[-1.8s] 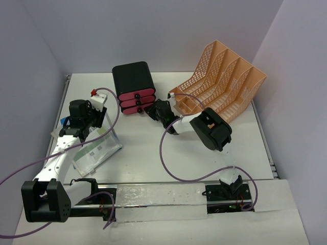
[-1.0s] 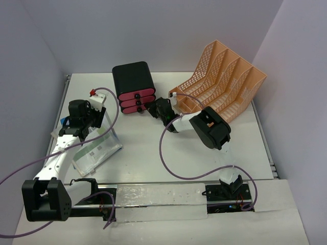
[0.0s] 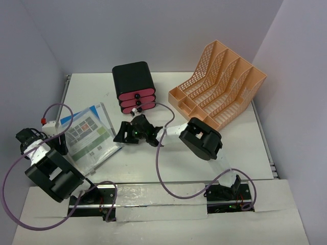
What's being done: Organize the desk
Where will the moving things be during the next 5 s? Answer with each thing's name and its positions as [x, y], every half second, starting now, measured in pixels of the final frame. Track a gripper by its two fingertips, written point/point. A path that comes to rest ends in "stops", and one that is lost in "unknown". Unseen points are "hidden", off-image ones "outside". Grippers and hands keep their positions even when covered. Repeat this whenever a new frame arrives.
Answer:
clear document pouch: [88, 143] [87, 142] [87, 142] [84, 140] [83, 139] [105, 116] [120, 126] [135, 138] [145, 144] [150, 141] [144, 123]
robot's left gripper: [56, 151]/[68, 150] [56, 152]/[68, 150] [59, 152]/[70, 151] [58, 151]/[70, 150] [60, 150]/[71, 150] [55, 124]/[69, 127] [88, 96]/[100, 105] [119, 103]/[123, 124] [135, 123]/[132, 141] [140, 141]/[140, 141] [140, 120]/[140, 120]
robot's right gripper: [114, 140]/[123, 141] [115, 146]/[120, 146] [116, 149]/[120, 149] [110, 147]/[113, 147] [108, 146]/[108, 146] [113, 127]/[113, 127] [138, 128]/[138, 128] [149, 142]/[149, 142] [151, 148]/[151, 148] [157, 147]/[157, 147] [174, 108]/[190, 103]

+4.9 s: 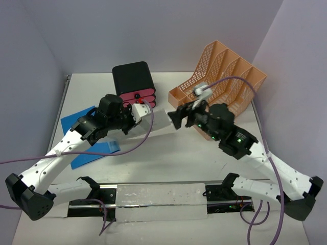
clear document pouch: [145, 124] [139, 118] [138, 114] [141, 114] [144, 113] [145, 120] [154, 118] [176, 96] [203, 66] [232, 41] [233, 43]
robot's left gripper: [140, 122]/[140, 122] [139, 107]/[139, 107] [143, 105]/[143, 105] [141, 103]/[141, 103] [151, 116]/[151, 116] [148, 114]/[154, 121] [136, 99]/[148, 116] [114, 91]/[130, 104] [116, 93]/[131, 105] stops
robot's right gripper: [168, 113]/[183, 105] [176, 97]/[189, 102] [145, 95]/[160, 101] [144, 92]/[157, 101] [151, 97]/[158, 105] [155, 103]/[155, 103] [160, 102]/[160, 102] [196, 74]/[196, 74] [227, 39]/[227, 39] [225, 29]/[225, 29] [228, 30]/[228, 30]

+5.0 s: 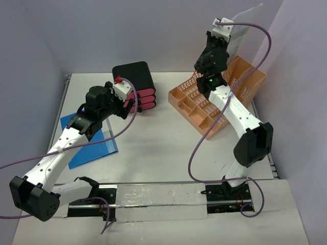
clear document pouch: [233, 43] [223, 55] [216, 65] [212, 69] stops
blue folder: [89, 136] [89, 136] [89, 136] [89, 136] [89, 136] [87, 134] [84, 130] [81, 126] [81, 123] [81, 123] [86, 129]
robot's left gripper: [117, 95]/[131, 105] [117, 95]/[131, 105] [117, 97]/[130, 106] [105, 104]/[117, 113] [107, 144]/[112, 155] [106, 149]/[109, 155] [104, 144]/[106, 148] [95, 138]/[98, 141] [94, 132]/[94, 132] [95, 130]/[95, 130] [95, 137]/[95, 137]
robot's right gripper: [228, 30]/[228, 30] [221, 45]/[221, 45] [214, 56]/[214, 56] [198, 56]/[215, 62] [172, 76]/[191, 79] [168, 89]/[186, 90] [173, 91]/[191, 94] [177, 93]/[194, 95] [173, 94]/[191, 95] [146, 118]/[159, 106] [130, 135]/[134, 118]

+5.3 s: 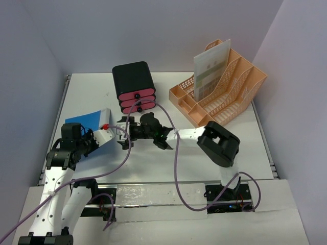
blue folder: [88, 133] [91, 134] [95, 136] [100, 133] [112, 114] [178, 66] [229, 55] [243, 60] [240, 65] [233, 72] [228, 78]
robot's left gripper: [93, 142]/[93, 142] [94, 145]/[94, 145] [90, 135]/[93, 138] [41, 92]/[70, 98] [29, 93]/[59, 92] [32, 95]/[60, 92] [38, 101]/[63, 96] [41, 102]/[65, 97] [43, 104]/[66, 100] stops
robot's right gripper: [117, 141]/[117, 123] [101, 141]/[100, 124] [100, 134]/[100, 134] [109, 135]/[109, 135] [128, 116]/[128, 115] [192, 69]/[192, 69] [242, 62]/[242, 62] [243, 62]/[244, 62] [225, 71]/[225, 72] [220, 75]/[220, 75] [219, 80]/[219, 80]

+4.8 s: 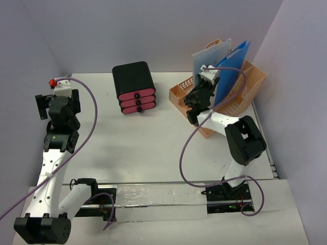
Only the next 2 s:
blue folder: [229, 75] [227, 81] stops
robot's left gripper: [43, 104]/[66, 100] [44, 104]/[67, 100] [51, 107]/[74, 105] [67, 128]/[87, 129] [75, 137]/[92, 139]
robot's right gripper: [219, 77]/[219, 77] [214, 80]/[224, 87] [213, 74]/[230, 85] [210, 120]/[224, 129] [208, 129]/[222, 138]

